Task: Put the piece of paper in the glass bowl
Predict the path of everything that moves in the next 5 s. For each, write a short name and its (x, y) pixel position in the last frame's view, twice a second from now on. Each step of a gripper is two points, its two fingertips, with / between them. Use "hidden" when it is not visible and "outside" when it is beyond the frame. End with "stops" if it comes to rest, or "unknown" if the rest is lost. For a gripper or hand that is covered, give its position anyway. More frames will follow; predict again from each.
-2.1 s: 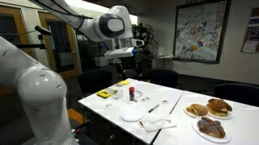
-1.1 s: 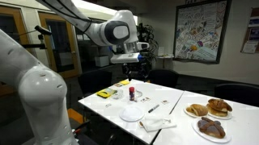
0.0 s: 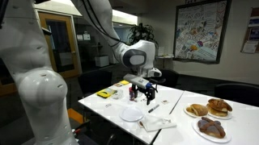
gripper: (148, 103)/(136, 98) (154, 114)/(142, 106) (166, 117)/(154, 110) (177, 124)/(164, 116) (182, 125)/(169, 117) (179, 123)/(167, 116) (174, 123)/(166, 118) (170, 123)/(168, 122) (169, 123)/(169, 123) (171, 119)/(170, 119) (172, 121)/(166, 118)

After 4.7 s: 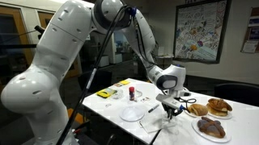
small printed piece of paper: (166, 121) (166, 121) (166, 122) (165, 123) (165, 121) (165, 119) (161, 113) (153, 104) (142, 97) (134, 91) (132, 89)
gripper: (171, 119)/(169, 118) (173, 123)/(164, 118) (172, 123)/(162, 118) (167, 123)/(164, 122) (166, 123)/(166, 123) (167, 119)/(167, 119) (165, 114)/(165, 114) (155, 103)/(155, 103) (144, 96)/(144, 96) (135, 90)/(135, 90) (133, 89)/(133, 89)

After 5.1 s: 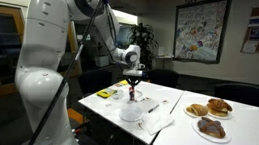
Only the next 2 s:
small printed piece of paper: (132, 89) (129, 89) (124, 88) (119, 90) (118, 92)
gripper: (133, 89)/(133, 89) (130, 88)/(130, 88) (126, 87)/(126, 87) (120, 88)/(120, 88) (121, 88)/(117, 88)

